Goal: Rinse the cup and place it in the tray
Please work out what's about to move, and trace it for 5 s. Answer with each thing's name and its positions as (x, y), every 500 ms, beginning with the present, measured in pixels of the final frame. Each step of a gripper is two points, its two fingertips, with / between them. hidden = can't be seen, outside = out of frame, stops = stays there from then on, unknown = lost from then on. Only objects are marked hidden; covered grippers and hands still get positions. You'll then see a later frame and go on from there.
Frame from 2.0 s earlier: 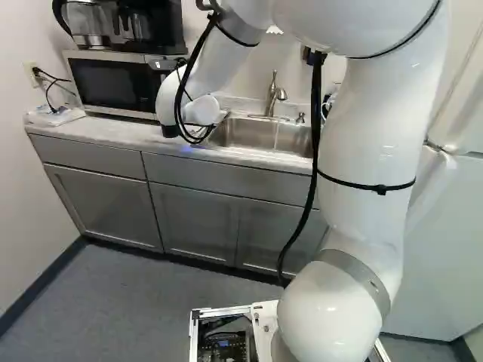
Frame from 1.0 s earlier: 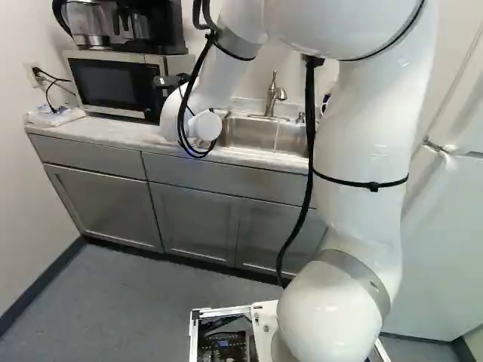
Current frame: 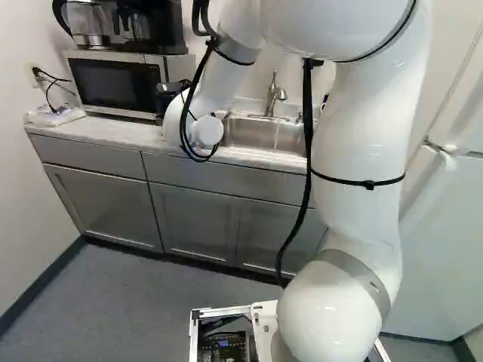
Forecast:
black cup: (168, 118) (172, 111) (183, 102) (195, 96) (208, 93) (221, 92) (233, 93) (245, 94) (256, 103) hidden hidden
robot gripper: (159, 118)/(178, 121) (163, 112)/(182, 114) (174, 103)/(193, 105) (185, 97)/(204, 99) (198, 95)/(217, 96) (211, 94)/(230, 95) (223, 94)/(242, 96) (235, 95)/(254, 97) (247, 103)/(266, 106) (256, 112)/(275, 114) (263, 121)/(281, 123)

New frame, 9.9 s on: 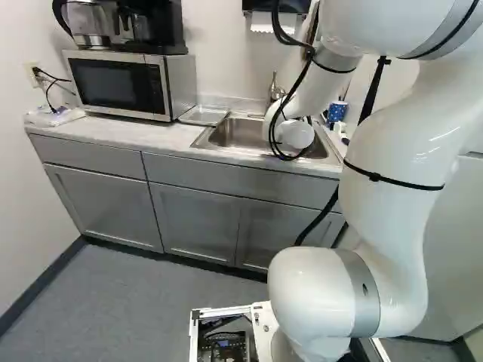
robot gripper: (266, 126)/(285, 128) (266, 126)/(284, 128) (264, 126)/(283, 129) (258, 127)/(276, 129) (250, 123)/(268, 126) (244, 119)/(262, 121) (237, 114)/(255, 116) (233, 110)/(250, 114) (233, 108)/(248, 115) (233, 105)/(246, 117) (234, 103)/(244, 117)

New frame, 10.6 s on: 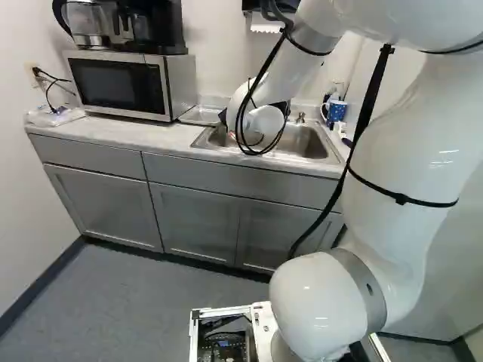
robot gripper: (235, 101)/(243, 117) (234, 103)/(245, 117) (232, 106)/(246, 116) (231, 108)/(247, 114) (230, 110)/(247, 113) (226, 106)/(244, 107) (223, 99)/(240, 101) (219, 93)/(236, 94) (212, 91)/(229, 93) (205, 91)/(221, 93) (200, 96)/(216, 97)

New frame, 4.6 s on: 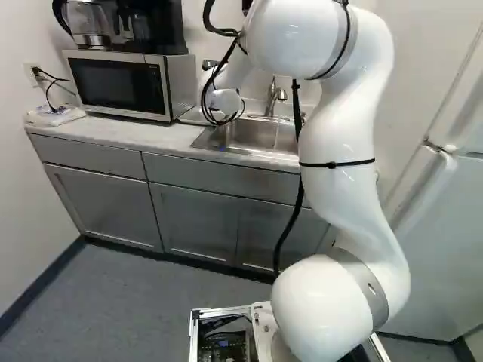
robot gripper: (203, 91)/(220, 93) (200, 97)/(216, 98) (200, 102)/(216, 104) (201, 104)/(217, 105) (198, 104)/(220, 106) (197, 103)/(222, 105) (197, 99)/(222, 101) (195, 91)/(220, 94) (195, 84)/(220, 86) (196, 75)/(221, 78) (200, 67)/(226, 70)

